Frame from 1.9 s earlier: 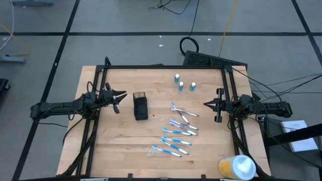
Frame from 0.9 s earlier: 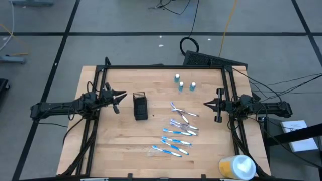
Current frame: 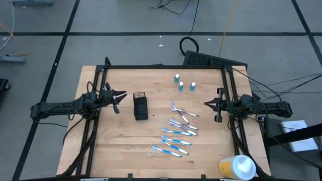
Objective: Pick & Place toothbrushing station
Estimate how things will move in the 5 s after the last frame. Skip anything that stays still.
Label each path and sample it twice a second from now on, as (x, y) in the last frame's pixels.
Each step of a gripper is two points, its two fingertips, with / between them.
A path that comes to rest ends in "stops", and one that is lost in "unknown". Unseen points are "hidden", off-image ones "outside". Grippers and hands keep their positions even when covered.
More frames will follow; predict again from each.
robot's right gripper: (203, 106)/(203, 105) (204, 105)/(204, 105) (206, 88)/(207, 87) (194, 86)/(197, 83) (191, 86)/(195, 81) (194, 92)/(198, 88) (193, 93)/(197, 90) (192, 91)/(196, 87) (189, 90)/(193, 87) (188, 89)/(191, 85) (189, 87)/(190, 86)

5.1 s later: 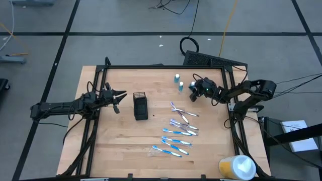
small teal bottle with white cap: (192, 86) (186, 93) (179, 101) (173, 105) (171, 106) (171, 107) (171, 108) (171, 107) (171, 105) (172, 103) (157, 97)
robot's left gripper: (127, 92)/(128, 94) (127, 91)/(128, 94) (125, 88)/(125, 90) (130, 91)/(130, 93) (155, 97)/(156, 105) (172, 103)/(172, 112) (173, 102)/(174, 111) (173, 103)/(174, 109) (173, 105)/(173, 108) (174, 100)/(174, 104) (156, 92)/(157, 95)
robot's right gripper: (188, 87)/(190, 85) (181, 91)/(182, 88) (174, 104)/(175, 101) (169, 108)/(169, 106) (167, 109)/(168, 106) (168, 111)/(168, 108) (168, 112)/(168, 109) (168, 112)/(168, 109) (168, 112)/(168, 109) (168, 112)/(169, 106) (174, 111)/(176, 103)

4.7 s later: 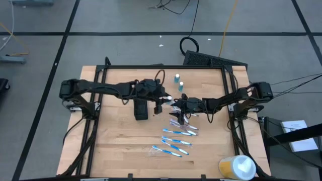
small teal bottle with white cap: (170, 101) (148, 95) (139, 100) (140, 101) (140, 103) (141, 104) (141, 105) stops
robot's left gripper: (169, 96)/(170, 99) (148, 91)/(149, 94) (140, 95)/(141, 98) (138, 98)/(139, 101) (137, 100)/(139, 102) (140, 101)/(142, 104) (140, 101)/(142, 105) (142, 101)/(143, 104) (142, 102)/(144, 105) (143, 101)/(144, 105) (140, 97)/(142, 101)
robot's right gripper: (170, 113)/(171, 106) (176, 108)/(179, 101) stops

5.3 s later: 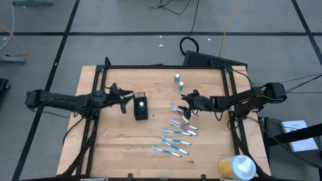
small teal bottle with white cap: (181, 86) (181, 86) (181, 86) (181, 86) (180, 87) (178, 90) (173, 97) (168, 110) stops
robot's left gripper: (133, 91)/(135, 94) (127, 83)/(129, 86) (127, 83)/(130, 86) (127, 83)/(130, 86) (127, 83)/(130, 86) (127, 83)/(130, 86) (138, 87)/(140, 91) (159, 103)/(158, 112) (168, 104)/(167, 114) (169, 108)/(168, 116) (169, 107)/(168, 112)
robot's right gripper: (178, 106)/(182, 99) (180, 96)/(185, 91) (177, 93)/(182, 88) (178, 90)/(182, 86) (177, 88)/(180, 86) (174, 91)/(175, 90) (168, 100)/(169, 98) (164, 113)/(164, 110) stops

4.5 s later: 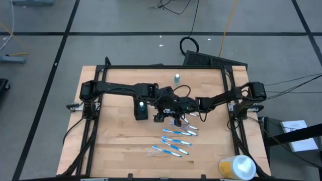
small teal bottle with white cap: (168, 110) (168, 110) (167, 109) (161, 104) (153, 97) (135, 101) (136, 102) (139, 103) (141, 105) stops
robot's left gripper: (169, 108)/(168, 116) (169, 107)/(168, 112) (168, 108)/(168, 111) (165, 101)/(164, 104) (143, 87)/(144, 90) (134, 95)/(135, 98) (134, 98)/(135, 101) (134, 98)/(135, 101) (136, 101)/(137, 104) (138, 101)/(139, 103) (139, 103)/(140, 106)
robot's right gripper: (165, 114)/(165, 112) (165, 115)/(165, 112) (165, 115)/(165, 113) (165, 118)/(166, 109) (169, 117)/(170, 107) stops

